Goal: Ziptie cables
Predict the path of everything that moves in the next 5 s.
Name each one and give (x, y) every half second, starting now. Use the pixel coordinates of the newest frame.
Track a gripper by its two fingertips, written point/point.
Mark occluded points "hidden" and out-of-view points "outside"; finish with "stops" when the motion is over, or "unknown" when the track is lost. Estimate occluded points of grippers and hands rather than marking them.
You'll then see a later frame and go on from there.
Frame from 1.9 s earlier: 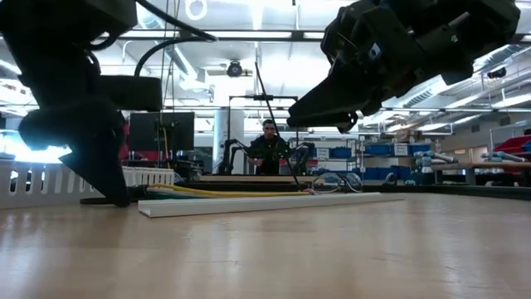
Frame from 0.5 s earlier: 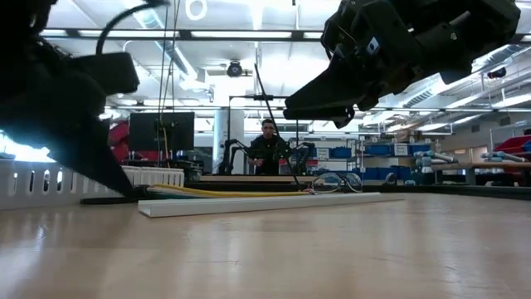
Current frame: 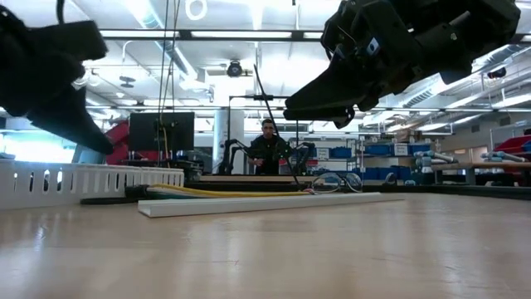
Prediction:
black zip tie: (113, 201) (113, 201) (113, 201) (113, 201) (113, 201) (113, 201) (112, 198) (132, 132) (148, 102) (165, 103) (176, 107)
multicolored cable bundle: (230, 192) (230, 192) (230, 192) (230, 192) (230, 192) (230, 192) (230, 192) (241, 175) (243, 182) (241, 193) (241, 193)
white slotted cable duct: (90, 184) (90, 184) (88, 184) (87, 184) (85, 184) (70, 179) (81, 183) stops
long white duct cover: (270, 203) (270, 203) (270, 203) (270, 203) (270, 203) (270, 203) (270, 203) (279, 204) (284, 204) stops
robot's left gripper: (111, 151)/(111, 151) (108, 128)/(108, 128) (128, 130)/(128, 130) (116, 163)/(113, 160) (118, 192)/(115, 192) (106, 212)/(104, 213) (113, 205)/(113, 205) (135, 131)/(135, 131) (164, 94)/(164, 94) (168, 94)/(168, 94) (175, 119)/(175, 119)
robot's right gripper: (288, 104)/(286, 112) (288, 104)/(286, 112) (287, 103)/(285, 111) (287, 103)/(285, 111) (287, 103)/(285, 111) (288, 103)/(286, 111) (288, 103)/(286, 111) (287, 102)/(285, 110) (285, 91)/(283, 102) (258, 116)/(260, 126) (210, 99)/(214, 111)

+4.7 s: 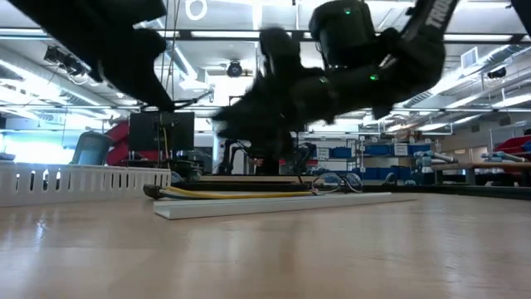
black zip tie: (175, 103) (176, 109) (178, 114) (185, 112) (204, 110) (212, 110) (220, 114) (226, 111) (225, 104) (220, 103) (218, 98)
robot's left gripper: (174, 108)/(174, 108) (177, 116)/(177, 116) (180, 117)/(180, 117) (189, 114)/(189, 114) (177, 105)/(182, 106) (144, 98)/(150, 97) (135, 106)/(137, 104) (187, 120)/(187, 119) (192, 93)/(190, 91) (193, 90)/(191, 88) (192, 70)/(190, 68)
robot's right gripper: (213, 117)/(218, 130) (201, 95)/(206, 106) (191, 90)/(196, 100) (198, 103)/(200, 105) (198, 108)/(198, 108) (192, 95)/(192, 95) (205, 100)/(205, 100) (214, 99)/(214, 99) (206, 83)/(206, 83) (201, 79)/(201, 79) (203, 74)/(203, 74)

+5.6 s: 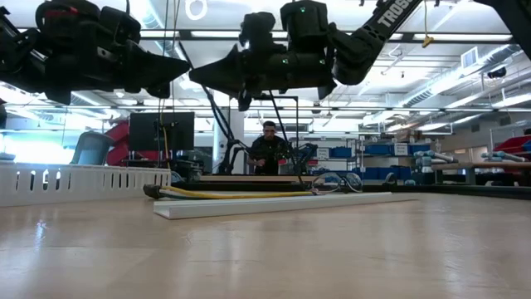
black zip tie: (209, 97) (202, 101) (224, 107) (233, 109) (241, 111) (247, 112) (249, 110) (251, 109) (241, 105) (230, 102) (210, 105)
robot's left gripper: (190, 66)/(187, 64) (195, 62)/(193, 60) (198, 78)/(198, 75) (224, 84)/(225, 81) (227, 89)/(229, 88) (226, 94)/(228, 92) (219, 94)/(221, 92) (221, 94)/(227, 87) (223, 91)/(230, 84) (227, 87)/(227, 87) (213, 98)/(213, 98)
robot's right gripper: (192, 74)/(192, 74) (191, 79)/(191, 79) (212, 93)/(212, 93) (222, 100)/(222, 100) (225, 101)/(225, 101) (234, 108)/(234, 108) (235, 101)/(235, 101) (236, 102)/(236, 102) (231, 97)/(231, 97) (224, 96)/(224, 96) (218, 101)/(225, 100)

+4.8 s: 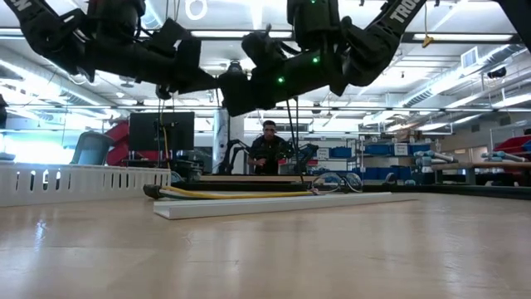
black zip tie: (224, 100) (188, 114) (153, 129) (121, 139) (99, 143) (113, 148) (145, 156) (206, 162) (220, 163) (224, 165) (226, 159)
multicolored cable bundle: (241, 193) (241, 193) (241, 193) (241, 193) (244, 193) (259, 191) (280, 188) (294, 182) (305, 181) (296, 176) (290, 174)
long white duct cover: (284, 204) (284, 204) (284, 204) (284, 204) (284, 204) (284, 204) (284, 204) (302, 202) stops
robot's left gripper: (221, 86)/(221, 86) (207, 86)/(207, 86) (161, 76)/(161, 76) (131, 61)/(131, 61) (123, 56)/(123, 56) (127, 58)/(127, 58) (169, 71)/(169, 71) (217, 130)/(217, 130) (227, 127)/(227, 127) (234, 145)/(234, 145) (249, 130)/(249, 130)
robot's right gripper: (223, 103)/(226, 102) (205, 129)/(212, 130) (191, 114)/(195, 120) (162, 162)/(170, 166) (168, 195)/(176, 195) (195, 205)/(195, 205) (247, 192)/(247, 192) (270, 182)/(270, 182) (284, 181)/(284, 181) (268, 173)/(268, 173) (272, 178)/(272, 178)

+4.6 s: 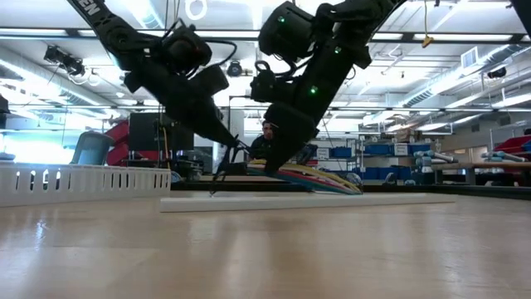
black zip tie: (225, 165) (226, 157) (227, 149) (232, 147) (238, 145) (244, 145) (243, 155) (243, 166) (245, 170) (241, 165) (239, 162)
multicolored cable bundle: (294, 175) (289, 174) (284, 173) (286, 172) (288, 171) (290, 170) (288, 171) (287, 177) (280, 177) (274, 171) (278, 170)
robot's left gripper: (236, 146)/(236, 146) (247, 129)/(247, 129) (236, 113)/(236, 113) (238, 96)/(238, 96) (239, 98)/(239, 98) (242, 104)/(248, 100) (245, 94)/(253, 88) (212, 100)/(214, 99) (219, 142)/(214, 146) (233, 145)/(227, 156) (245, 131)/(239, 142)
robot's right gripper: (266, 171)/(266, 171) (278, 185)/(278, 185) (245, 163)/(245, 163) (254, 159)/(254, 159) (255, 155)/(255, 155) (252, 156)/(252, 156) (250, 156)/(250, 156) (252, 170)/(252, 170) (251, 169)/(251, 170) (245, 159)/(245, 160) (245, 159)/(245, 159)

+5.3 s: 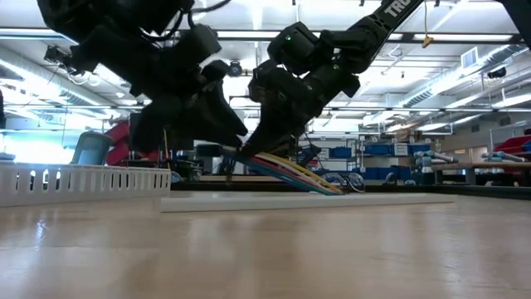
black zip tie: (232, 164) (238, 169) (240, 164) (242, 159) (236, 142) (228, 122) (217, 118) (204, 118) (192, 118) stops
multicolored cable bundle: (276, 169) (276, 169) (278, 165) (279, 161) (278, 162) (277, 163) (276, 171) (275, 180) (274, 189) stops
robot's left gripper: (246, 134)/(240, 145) (253, 140)/(248, 153) (248, 141)/(239, 157) (254, 160)/(244, 175) (264, 163)/(264, 164) (263, 103)/(263, 103) (252, 118)/(252, 118) (244, 122)/(244, 122) (218, 103)/(218, 103) stops
robot's right gripper: (241, 155)/(241, 155) (241, 154)/(241, 154) (241, 145)/(241, 145) (238, 138)/(238, 138) (235, 134)/(235, 134) (246, 148)/(246, 148) (237, 152)/(238, 155) (252, 155)/(252, 163) (256, 172)/(257, 172) (261, 185)/(262, 183) (265, 202)/(265, 201)

